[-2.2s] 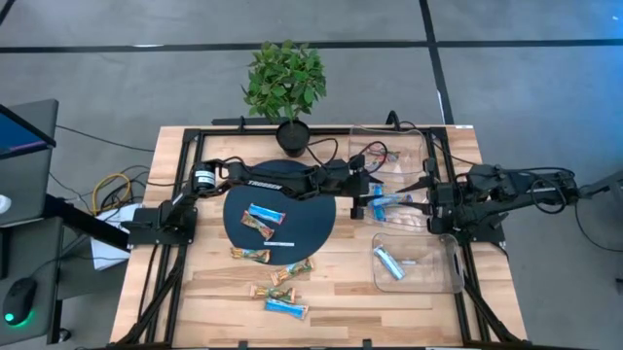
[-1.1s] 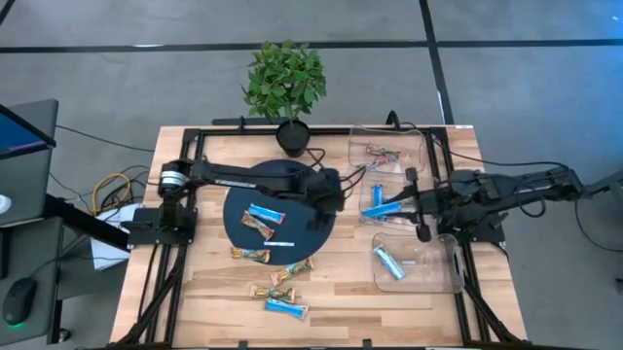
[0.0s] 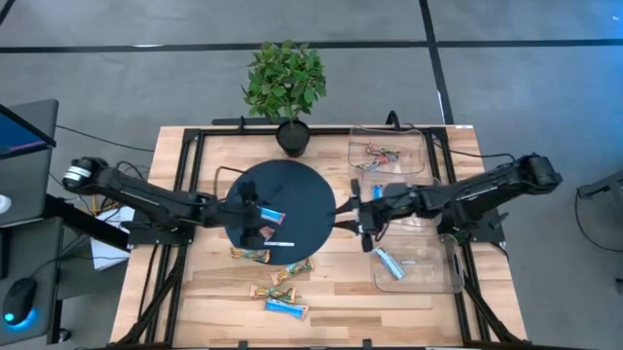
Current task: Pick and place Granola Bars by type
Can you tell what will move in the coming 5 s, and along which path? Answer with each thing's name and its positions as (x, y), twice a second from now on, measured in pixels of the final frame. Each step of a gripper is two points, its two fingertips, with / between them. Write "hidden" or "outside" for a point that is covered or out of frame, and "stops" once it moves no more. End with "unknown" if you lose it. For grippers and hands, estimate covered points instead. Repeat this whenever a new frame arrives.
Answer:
green and orange granola bar: (291, 271) (291, 271) (291, 271) (291, 271) (291, 272) (290, 271) (289, 268) (293, 264) (314, 260) (342, 257) (364, 257)
robot's left gripper: (273, 205)/(273, 222) (263, 198)/(264, 214) (262, 196)/(264, 212) (262, 195)/(264, 211) stops
robot's right gripper: (329, 225)/(327, 216) (313, 257)/(308, 249) (306, 266)/(296, 252) (299, 273)/(290, 260) (302, 274)/(293, 261) (301, 273)/(293, 261) (299, 265)/(296, 260) (299, 262)/(296, 258) (323, 259)/(319, 254) (352, 258)/(350, 252) (372, 253)/(371, 247)

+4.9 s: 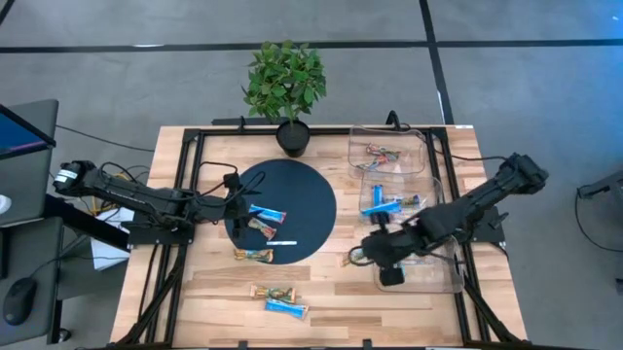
green and orange granola bar: (360, 257) (381, 257) (397, 257) (402, 256) stops
robot's left gripper: (261, 193)/(264, 209) (261, 185)/(265, 201) (264, 181)/(267, 196) (265, 176)/(268, 192) (266, 178)/(269, 194) (268, 190)/(268, 206) (272, 197)/(271, 212) (270, 202)/(268, 216) (269, 203)/(267, 218) stops
robot's right gripper: (366, 255)/(365, 249) (395, 258)/(395, 252) (406, 258)/(407, 253) (403, 257)/(405, 251) (396, 258)/(399, 244) (387, 248)/(390, 235) stops

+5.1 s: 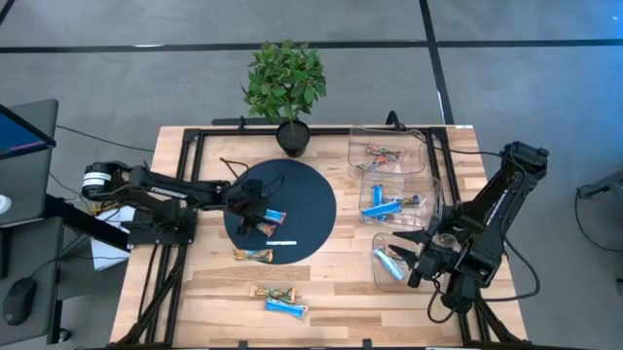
blue granola bar with red end: (267, 214) (267, 212) (270, 209) (282, 200) (301, 189) (339, 177) (372, 164) (376, 141) (375, 138) (373, 147) (371, 155)
robot's left gripper: (268, 206)/(265, 220) (266, 207)/(265, 216) (270, 206)/(269, 213) (288, 202)/(287, 208) (303, 184)/(303, 191) (345, 175)/(345, 182) (377, 161)/(377, 168) (379, 135)/(380, 142) (376, 131)/(378, 138) (375, 127)/(378, 140) (378, 137)/(379, 151)

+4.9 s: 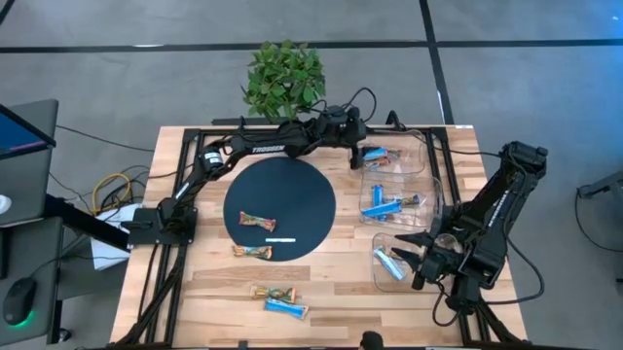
robot's left gripper: (378, 133)/(380, 147) (356, 161)/(353, 175) (307, 190)/(302, 201) (291, 202)/(287, 213) (281, 202)/(277, 216) (273, 212)/(271, 227) (269, 224)/(267, 238) (262, 212)/(262, 226) (254, 228)/(253, 242) (245, 244)/(245, 258) (244, 243)/(244, 256)
robot's right gripper: (392, 248)/(395, 237) (392, 249)/(395, 238) (391, 247)/(394, 236) (387, 238)/(390, 228) (387, 238)/(390, 227) (372, 240)/(374, 229) (338, 263)/(334, 252) (312, 275)/(305, 265) (288, 264)/(282, 255) (292, 264)/(286, 255) (295, 265)/(288, 255)

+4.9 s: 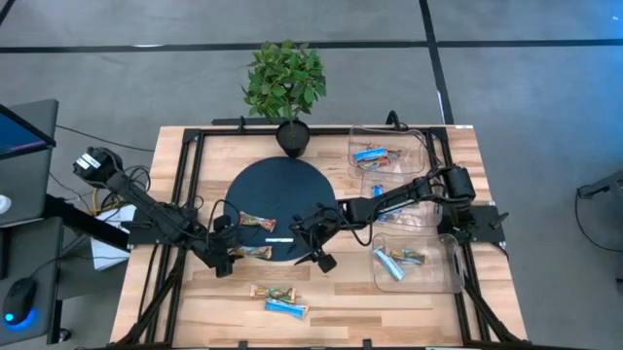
green and orange granola bar: (252, 252) (255, 251) (263, 249) (272, 247) (281, 244) (284, 244) (285, 243) (285, 241) (286, 239) stops
robot's left gripper: (243, 243)/(244, 257) (246, 246)/(246, 253) (263, 234)/(263, 242) (285, 238)/(284, 246) (288, 237)/(287, 245) (284, 232)/(283, 240) (279, 233)/(278, 241) stops
robot's right gripper: (294, 265)/(288, 255) (297, 265)/(290, 255) (300, 264)/(293, 256) (302, 260)/(296, 251) (298, 259)/(293, 250) (292, 245)/(289, 236) (293, 252)/(290, 242) (293, 254)/(288, 240) (293, 246)/(289, 232) (292, 238)/(290, 227) (292, 234)/(291, 229)

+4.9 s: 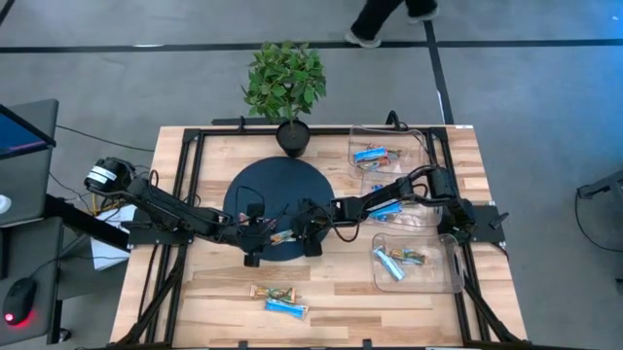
green and orange granola bar: (287, 236) (290, 236) (317, 244) (356, 249) (384, 252) (397, 254) (401, 258) stops
robot's left gripper: (276, 232)/(275, 240) (274, 233)/(273, 241) (272, 234)/(272, 242) (274, 226)/(273, 234) (280, 217)/(278, 225) (282, 214)/(281, 222) (282, 215)/(281, 222) (278, 211)/(277, 219) (270, 222)/(268, 229) (265, 219)/(264, 227) (263, 214)/(262, 226)
robot's right gripper: (291, 235)/(291, 229) (299, 235)/(297, 229) (324, 243)/(323, 237) (361, 251)/(361, 244) (394, 265)/(396, 258) (407, 262)/(409, 256) (405, 259)/(409, 251) (395, 263)/(399, 248) (390, 266)/(393, 252) stops

